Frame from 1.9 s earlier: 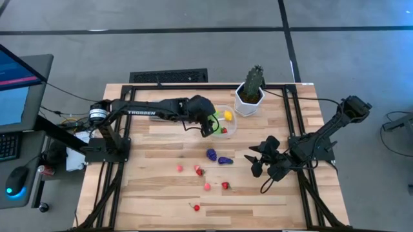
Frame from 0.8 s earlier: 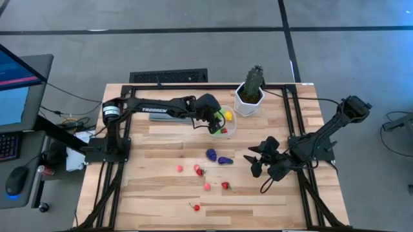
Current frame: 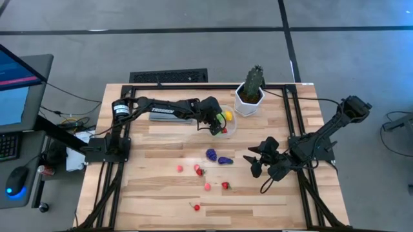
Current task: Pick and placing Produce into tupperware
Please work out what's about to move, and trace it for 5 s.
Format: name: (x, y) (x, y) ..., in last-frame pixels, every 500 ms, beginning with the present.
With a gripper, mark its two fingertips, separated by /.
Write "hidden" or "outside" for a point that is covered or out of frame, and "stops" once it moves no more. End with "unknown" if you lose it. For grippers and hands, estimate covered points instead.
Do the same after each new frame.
robot's left gripper: (217, 117)/(221, 124) (216, 115)/(221, 123) (211, 110)/(214, 120) (188, 108)/(191, 120) (164, 122)/(169, 131) (163, 127)/(167, 136) (162, 128)/(166, 137) (162, 128)/(166, 137) (162, 128)/(166, 136) (162, 128)/(167, 137) (163, 131)/(168, 140)
robot's right gripper: (243, 156)/(248, 148) (243, 156)/(248, 148) (244, 162)/(248, 153) (238, 161)/(240, 152) (234, 161)/(234, 150) (225, 168)/(225, 158) (221, 166)/(222, 156) (222, 168)/(221, 157) (222, 170)/(218, 160) (220, 171)/(215, 162) (218, 172)/(214, 163)

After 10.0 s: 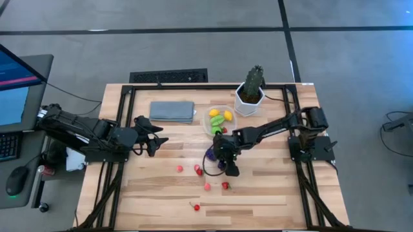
purple toy eggplant: (223, 164) (223, 149) (223, 135) (223, 124) (223, 120) (224, 121) (225, 121) (225, 122) hidden (226, 123) (226, 123)
robot's right gripper: (222, 171)/(221, 164) (219, 163)/(217, 156) (218, 140)/(217, 134) (219, 127)/(220, 120) (218, 124)/(220, 117) (218, 127)/(220, 120) (219, 123)/(221, 117) (218, 125)/(221, 117) (217, 129)/(219, 120) (229, 159)/(228, 150) (231, 177)/(229, 166)

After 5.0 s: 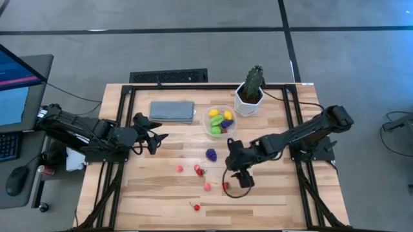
robot's right gripper: (231, 177)/(229, 166) (227, 188)/(226, 178) (226, 188)/(228, 179) (226, 190)/(228, 182) (225, 189)/(228, 180) (223, 187)/(227, 177) (224, 189)/(227, 179) stops

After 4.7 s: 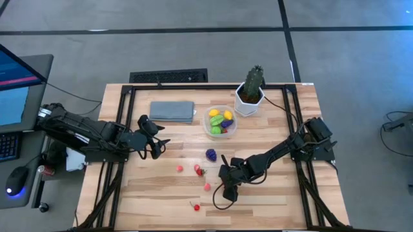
red toy strawberry: (226, 186) (226, 186) (226, 186) (226, 186) (226, 186) (225, 185) (224, 170) (223, 151) (222, 131) (222, 124) (222, 120)
robot's right gripper: (225, 188)/(227, 181) (225, 188)/(227, 181) (225, 188)/(227, 181) (225, 188)/(227, 181) (225, 188)/(227, 181) (223, 190)/(225, 183) (219, 189)/(220, 182) (215, 170)/(216, 163) (219, 137)/(221, 131) (222, 116)/(224, 110) (217, 114)/(221, 108)

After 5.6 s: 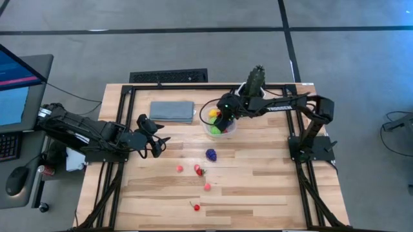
robot's left gripper: (165, 127)/(170, 137) (165, 126)/(170, 137) (165, 127)/(170, 137) (167, 137)/(170, 148) (168, 137)/(171, 149) (175, 152)/(177, 164) (180, 159)/(179, 171) (182, 163)/(181, 175) (182, 164)/(181, 176) (182, 165)/(181, 174) (182, 167)/(181, 172)
robot's right gripper: (218, 117)/(222, 112) (215, 119)/(219, 112) (209, 125)/(212, 116) (219, 151)/(218, 141) (230, 158)/(231, 149) (242, 154)/(244, 147) (239, 158)/(242, 151) stops

